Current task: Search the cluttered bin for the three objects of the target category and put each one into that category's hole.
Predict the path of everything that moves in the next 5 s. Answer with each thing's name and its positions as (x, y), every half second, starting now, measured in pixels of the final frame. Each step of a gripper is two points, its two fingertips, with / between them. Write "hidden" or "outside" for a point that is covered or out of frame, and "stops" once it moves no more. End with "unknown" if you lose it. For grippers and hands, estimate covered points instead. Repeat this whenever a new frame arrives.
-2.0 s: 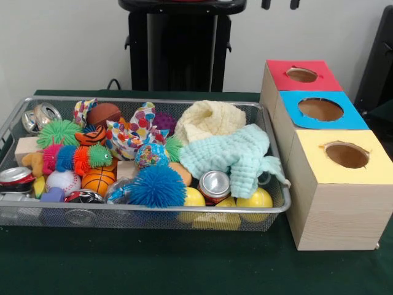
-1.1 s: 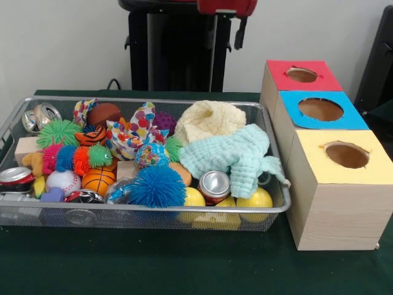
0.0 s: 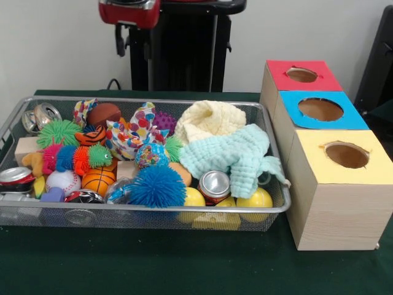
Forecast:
small brown football: (103, 116) (103, 116) (103, 116) (103, 116) (103, 116) (103, 116) (103, 116) (99, 119) (95, 121) (95, 122) (99, 124)
gripper: (175, 56)/(155, 54) (126, 60)/(106, 57) (126, 69)/(107, 67) (142, 82)/(123, 81) (147, 94)/(128, 94) (143, 100)/(124, 100) (143, 100)/(124, 101) (142, 101)/(123, 102) (117, 121)/(97, 121) (111, 121)/(91, 121) (115, 121)/(95, 121)

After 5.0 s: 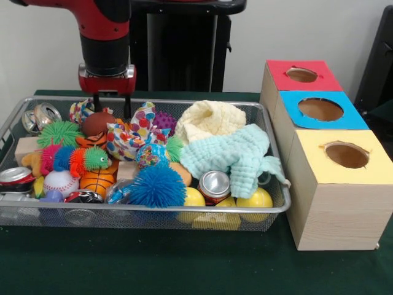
small brown football: (99, 124) (97, 125) (102, 116) stops
gripper: (120, 116)/(99, 116) (110, 108)/(88, 108) (98, 97)/(74, 95) (89, 107)/(63, 105) (88, 116)/(63, 114) (99, 125)/(75, 125) (108, 138)/(86, 138) (106, 146)/(84, 146) (105, 147)/(83, 147) (103, 146)/(81, 146) (102, 145)/(80, 145)

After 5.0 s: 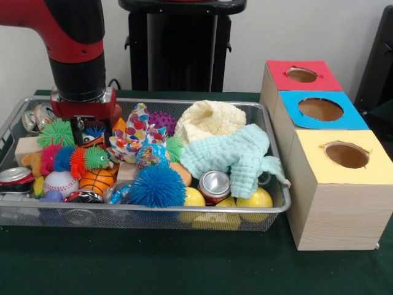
gripper: (103, 145)/(81, 145) (101, 145)/(79, 145) (97, 143)/(74, 142) (96, 141)/(73, 141) (99, 152)/(76, 151) (104, 159)/(81, 159) (99, 158)/(77, 158) (93, 149)/(71, 149) (102, 139)/(79, 139) (106, 137)/(84, 138) (109, 139)/(87, 140)

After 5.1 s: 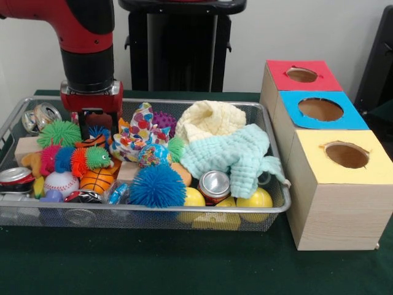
orange striped plush tiger: (92, 143) (91, 143) (87, 146) (86, 150) (85, 149) (82, 114) (87, 86) (112, 66) (150, 51) (180, 41) (205, 43)
gripper: (109, 140)/(87, 140) (104, 143)/(81, 143) (91, 147)/(71, 146) (83, 149)/(83, 149) (80, 144)/(80, 144) (73, 103)/(73, 103) (75, 69)/(75, 69) (102, 51)/(102, 51) (145, 38)/(145, 38) (176, 28)/(176, 28) (202, 33)/(202, 33)

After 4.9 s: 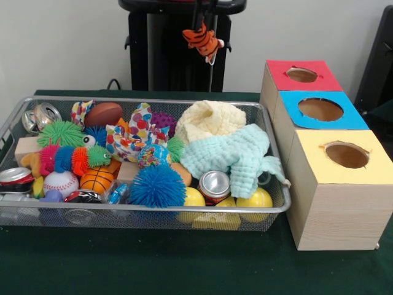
orange striped plush tiger: (204, 41) (220, 57) (234, 59) (258, 49) (274, 48) (280, 51) (281, 51) (286, 49) (286, 50) (287, 49) (291, 49)
gripper: (195, 29)/(195, 29) (215, 46)/(215, 46) (228, 50)/(228, 50) (252, 39)/(252, 39) (273, 37)/(273, 37) (277, 44)/(277, 44) (277, 43)/(277, 43) (285, 41)/(285, 41) (286, 42)/(286, 42) (286, 42)/(286, 42) (289, 40)/(289, 40)

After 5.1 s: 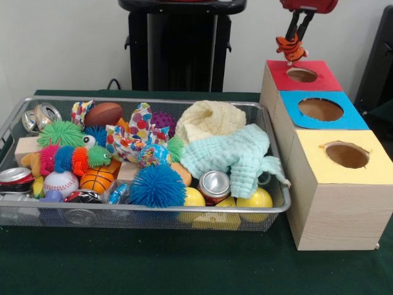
orange striped plush tiger: (292, 49) (295, 50) (294, 55) (292, 64) (295, 65) (305, 65) (305, 66) (301, 68) (298, 69) hidden hidden
gripper: (290, 40)/(290, 40) (294, 40)/(294, 40) (293, 44)/(293, 44) (289, 55)/(289, 55) (293, 56)/(293, 56) (309, 54)/(309, 54) (308, 55)/(308, 55) (297, 59)/(297, 59) (304, 64)/(285, 63) (307, 57)/(288, 55) (304, 23)/(285, 21)

